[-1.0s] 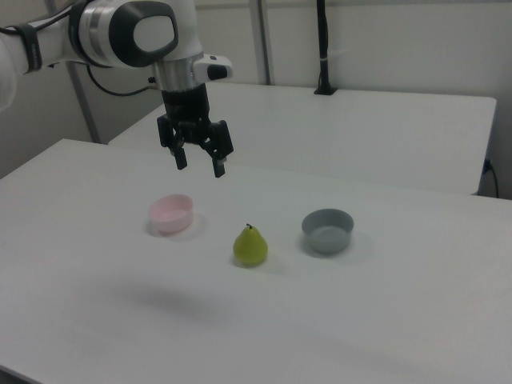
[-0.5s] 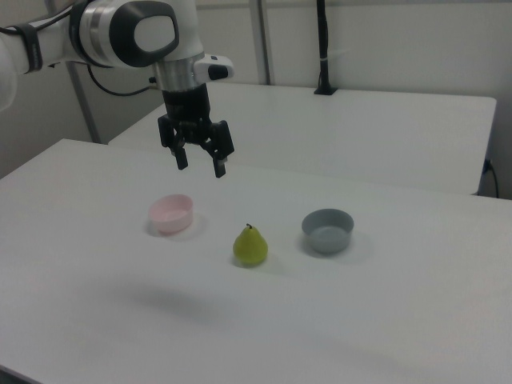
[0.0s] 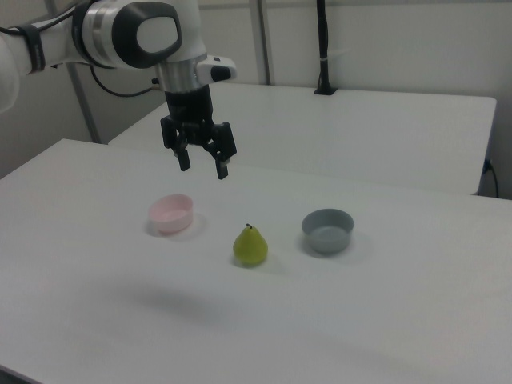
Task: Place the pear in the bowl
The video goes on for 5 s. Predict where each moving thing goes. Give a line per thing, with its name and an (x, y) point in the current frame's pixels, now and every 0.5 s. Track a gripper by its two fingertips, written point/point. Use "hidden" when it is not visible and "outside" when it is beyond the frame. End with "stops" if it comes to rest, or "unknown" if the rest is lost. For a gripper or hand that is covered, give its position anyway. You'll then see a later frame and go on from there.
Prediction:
green pear: (250, 246) (250, 246) (251, 246) (251, 246) (251, 246) (249, 217) (241, 193) (200, 188) (173, 188) (172, 196) (171, 204)
gripper: (223, 178)/(189, 170) (241, 197)/(207, 189) (262, 222)/(229, 216) (264, 244)/(231, 238) (265, 250)/(236, 246) (271, 232)/(243, 228) (259, 198)/(230, 194) (201, 192)/(175, 189) (182, 197)/(159, 193) (183, 215)/(160, 211) (180, 187)/(154, 183)

